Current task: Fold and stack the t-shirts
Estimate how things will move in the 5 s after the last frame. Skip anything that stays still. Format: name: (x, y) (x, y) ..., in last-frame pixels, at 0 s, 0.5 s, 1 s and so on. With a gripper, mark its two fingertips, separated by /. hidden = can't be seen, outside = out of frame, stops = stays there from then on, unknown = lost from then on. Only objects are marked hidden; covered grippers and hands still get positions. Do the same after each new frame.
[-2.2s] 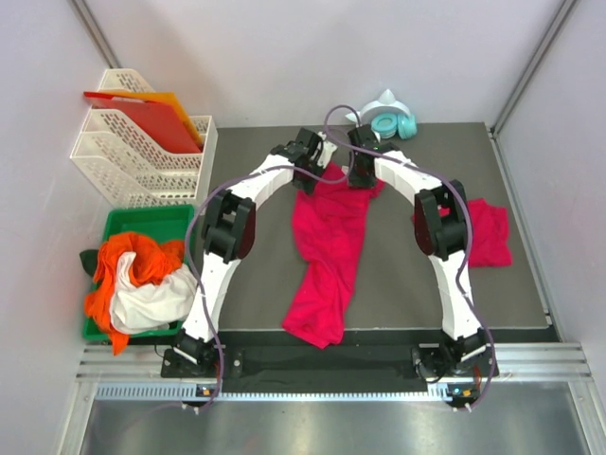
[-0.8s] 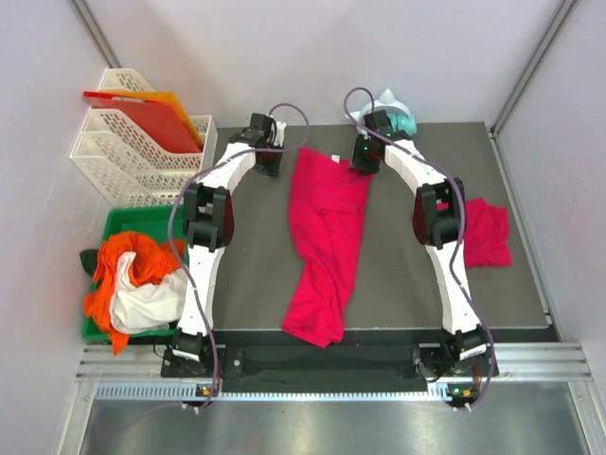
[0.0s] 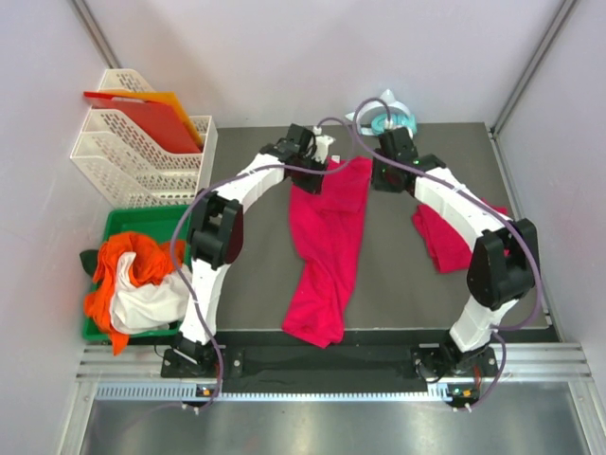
red t-shirt with white tag: (326, 245) (323, 242) (321, 240) (313, 232) (306, 223) stops
robot's left gripper: (314, 190)/(319, 192) (319, 191)/(324, 194) (315, 185)/(322, 188) (283, 171)/(289, 173) (268, 183)/(277, 184) (272, 230)/(280, 233) (283, 249)/(292, 252) (294, 268)/(301, 271) (294, 268)/(299, 270) (287, 246)/(293, 249) (223, 210)/(233, 211)
robot's right gripper: (373, 184)/(383, 186) (372, 207)/(382, 208) (378, 210)/(387, 211) (379, 216)/(388, 218) (353, 219)/(362, 219) (335, 232)/(343, 232) (317, 226)/(324, 225) (319, 230)/(325, 230) (329, 222)/(336, 222) (338, 208)/(346, 209) (364, 170)/(376, 171)

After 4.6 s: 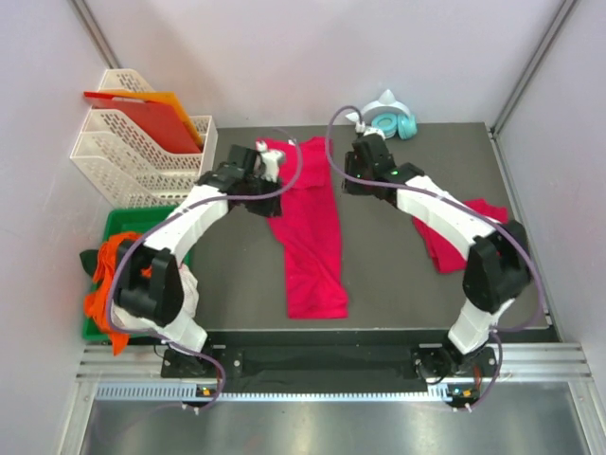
robot's left gripper: (273, 212)/(281, 214) (222, 228)/(232, 229) (210, 228)/(237, 229) (208, 222)/(236, 223) (208, 222)/(236, 223) (208, 221)/(237, 222) (227, 185)/(259, 179) (266, 273)/(298, 269) (279, 286)/(302, 283) (277, 308)/(295, 305) (291, 307)/(291, 307)
robot's right gripper: (344, 186)/(353, 186) (363, 173)/(377, 174) (366, 197)/(381, 199) (364, 195)/(383, 196) (356, 198)/(372, 198) (365, 206)/(381, 205) (364, 211)/(380, 210) (370, 220)/(385, 219) (372, 231)/(387, 230) (371, 233)/(386, 232) (362, 239)/(377, 237)

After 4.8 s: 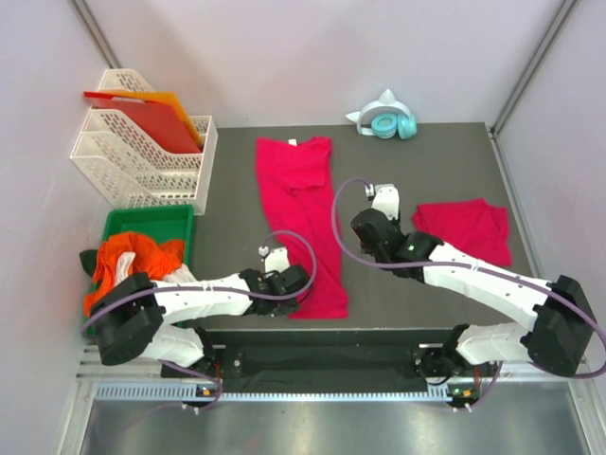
robot's left gripper: (291, 307)/(291, 307) (287, 310)/(287, 310) (280, 313)/(280, 313) (279, 313)/(279, 313) (273, 312)/(273, 312) (269, 307)/(281, 306) (275, 303)/(288, 302) (277, 305)/(288, 303) stops
robot's right gripper: (369, 235)/(383, 234) (340, 252)/(355, 249) (329, 263)/(344, 259) (329, 258)/(329, 258) (341, 247)/(341, 247) (340, 249)/(359, 247) (330, 286)/(349, 280) (327, 303)/(345, 296) (332, 316)/(348, 311) (329, 312)/(335, 311) (333, 313)/(333, 313)

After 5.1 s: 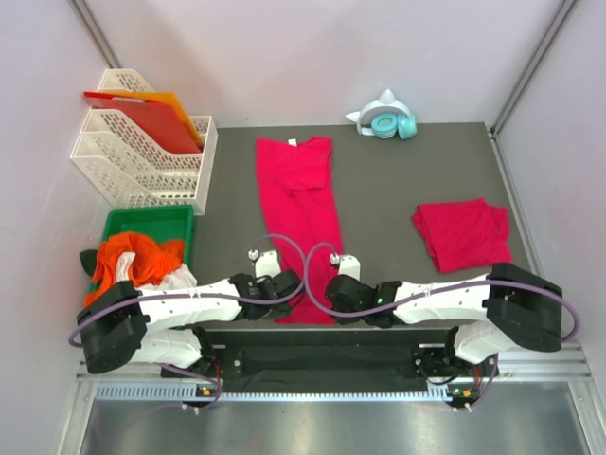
red t-shirt with white tag: (302, 228) (302, 228) (302, 228) (302, 228) (302, 227) (301, 223) (299, 213) (299, 199) (299, 194) (298, 191) (297, 189)
robot's left gripper: (279, 309)/(286, 308) (270, 310)/(279, 307) (266, 318)/(275, 316) (278, 314)/(285, 312) (276, 316)/(276, 316) (281, 295)/(281, 295) (276, 272)/(276, 272) (270, 227)/(270, 227) (268, 195)/(268, 195) (268, 188)/(268, 188) (271, 171)/(271, 171)
robot's right gripper: (333, 313)/(333, 313) (333, 314)/(333, 314) (332, 314)/(332, 314) (332, 314)/(332, 314) (339, 317)/(339, 317) (344, 300)/(344, 300) (344, 272)/(344, 272) (341, 213)/(341, 213) (333, 183)/(333, 183) (330, 182)/(330, 182) (331, 174)/(331, 174)

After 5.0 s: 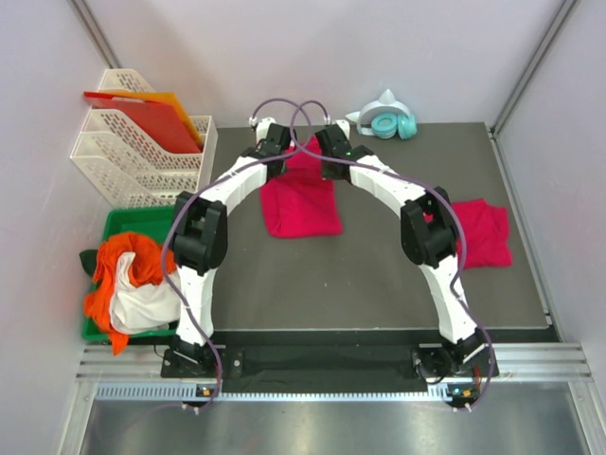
red t-shirt with white tag: (297, 189) (297, 188) (297, 188) (298, 189) (301, 206) (298, 233) (296, 238) stops
robot's left gripper: (271, 171)/(271, 171) (260, 173)/(272, 169) (297, 216)/(305, 214) (299, 229)/(300, 228) (302, 243)/(302, 243) (302, 288)/(302, 288) (302, 261)/(304, 261) (295, 269)/(295, 269) (298, 275)/(298, 275) (302, 282)/(302, 282) (303, 287)/(303, 287)
robot's right gripper: (331, 174)/(331, 174) (332, 177)/(347, 177) (332, 217)/(341, 216) (334, 223)/(336, 223) (337, 239)/(337, 239) (343, 273)/(343, 273) (323, 237)/(331, 235) (323, 235)/(326, 235) (315, 238)/(317, 238) (313, 235)/(315, 235) (312, 206)/(313, 206)

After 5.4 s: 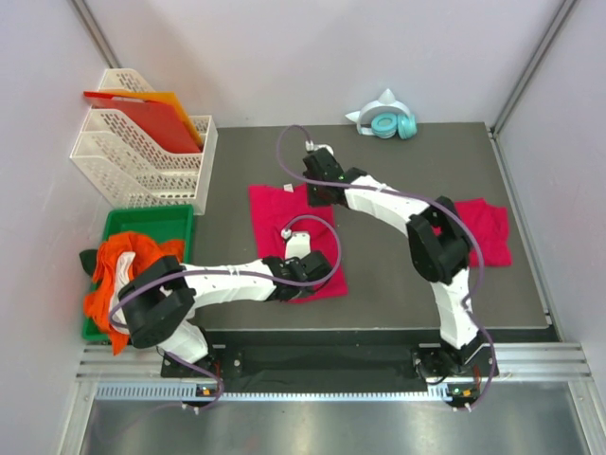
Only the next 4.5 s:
robot's left gripper: (303, 288)/(303, 288) (298, 294)/(298, 294) (300, 288)/(300, 288) (302, 288)/(302, 288) (297, 283)/(297, 283) (289, 281)/(289, 281) (282, 286)/(282, 286) (280, 289)/(280, 289) (275, 288)/(276, 287) (261, 298)/(264, 297)
robot's right gripper: (309, 203)/(311, 203) (308, 232)/(308, 232) (311, 245)/(311, 245) (311, 223)/(311, 223) (316, 216)/(331, 215) (336, 254)/(351, 252) (337, 277)/(351, 275) (340, 282)/(340, 282) (331, 291)/(331, 291) (331, 291)/(331, 291)

